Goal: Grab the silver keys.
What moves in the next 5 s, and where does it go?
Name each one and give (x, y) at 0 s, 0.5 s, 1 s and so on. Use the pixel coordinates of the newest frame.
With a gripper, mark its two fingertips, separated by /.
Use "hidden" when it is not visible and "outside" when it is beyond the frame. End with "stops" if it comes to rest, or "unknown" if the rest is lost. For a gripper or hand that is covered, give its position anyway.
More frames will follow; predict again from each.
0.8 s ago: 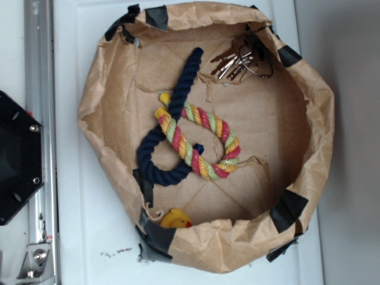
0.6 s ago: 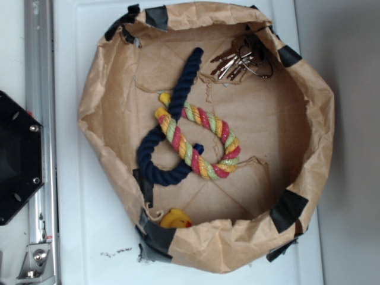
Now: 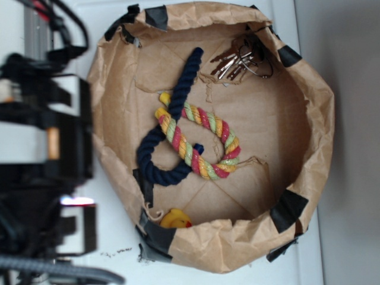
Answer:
black robot gripper: (74, 89)/(80, 229) (142, 71)/(148, 179) (175, 53)/(179, 151) (183, 66)/(183, 156) (194, 74)/(182, 157) (207, 70)/(192, 148) (216, 55)/(204, 131) (217, 41)/(205, 112) (228, 39)/(215, 105) (241, 39)/(223, 96) (243, 39)/(222, 92)

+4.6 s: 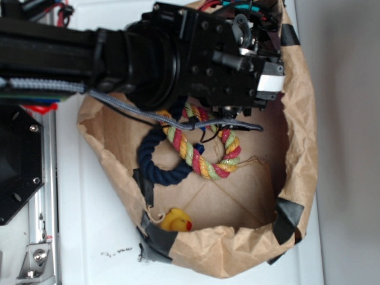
silver keys on a ring: hidden hidden hidden hidden hidden hidden (239, 70) (223, 106) (218, 178) (262, 183) (236, 179)
black robot gripper: (242, 39)/(223, 95) (243, 39)/(222, 91) (244, 39)/(221, 88) (245, 40)/(222, 85) (245, 47)/(228, 80) (245, 56)/(235, 74) (237, 68)/(231, 77) (218, 98)/(214, 107) (222, 150)/(220, 160) (261, 162)/(259, 174) (237, 163)/(235, 175)

